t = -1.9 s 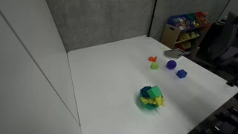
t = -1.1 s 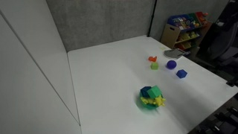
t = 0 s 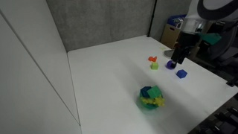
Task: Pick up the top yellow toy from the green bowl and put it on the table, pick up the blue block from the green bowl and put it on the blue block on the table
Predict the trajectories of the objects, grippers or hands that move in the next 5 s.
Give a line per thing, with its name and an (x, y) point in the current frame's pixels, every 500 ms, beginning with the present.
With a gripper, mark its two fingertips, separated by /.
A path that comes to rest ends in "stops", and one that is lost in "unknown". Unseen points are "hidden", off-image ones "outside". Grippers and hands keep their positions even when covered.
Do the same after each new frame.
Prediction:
yellow spiky toy: (159, 101) (159, 101) (159, 101) (159, 101) (158, 101) (157, 100) (155, 96) (155, 87) (161, 75) (169, 69) (167, 67)
green cube: (154, 92) (154, 92) (154, 92) (154, 92) (154, 92) (152, 91) (149, 86) (137, 87) (131, 91) stops
gripper: (180, 64)/(173, 68) (172, 82)/(166, 88) (172, 94)/(164, 100) (169, 99)/(162, 105) (164, 102)/(162, 105) (163, 102)/(162, 103) (161, 98)/(161, 99) (160, 89)/(160, 90) (166, 78)/(165, 78) (176, 67)/(175, 67) (181, 63)/(176, 65)

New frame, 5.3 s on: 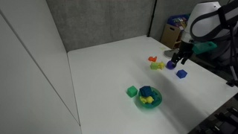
dark teal-blue block: (146, 92) (146, 92) (146, 92) (146, 92) (146, 92) (146, 90) (146, 87) (148, 82) (160, 73) (172, 64) (177, 64)
gripper: (182, 65)/(174, 67) (177, 71)/(168, 75) (170, 78)/(162, 83) (161, 84)/(154, 90) (156, 88)/(148, 94) (152, 88)/(144, 94) (148, 87)/(143, 91) (149, 78)/(144, 81) (159, 67)/(154, 69) (176, 62)/(170, 64) (188, 61)/(181, 63)

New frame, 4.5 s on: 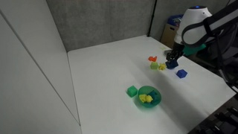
dark teal-blue block: (172, 64) (177, 64) (182, 64) (184, 64) (183, 64) (182, 65) (184, 68) (188, 69) (190, 68) (188, 70) (192, 80)
gripper: (175, 62)/(169, 64) (187, 61)/(181, 63) (188, 63)/(182, 64) (188, 63)/(182, 64) (187, 63)/(180, 64) (185, 64)/(179, 65) (187, 66)/(180, 67) (191, 67)/(184, 68) (194, 67)/(187, 68) (192, 67)/(185, 69) (193, 65)/(182, 68)

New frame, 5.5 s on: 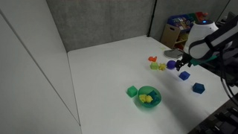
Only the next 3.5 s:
gripper: (189, 67)/(178, 70) (192, 65)/(182, 70) (207, 58)/(197, 63) (227, 49)/(217, 55) outside/(233, 44) (230, 37)/(220, 40) (227, 39)/(217, 42) (227, 39)/(217, 42)

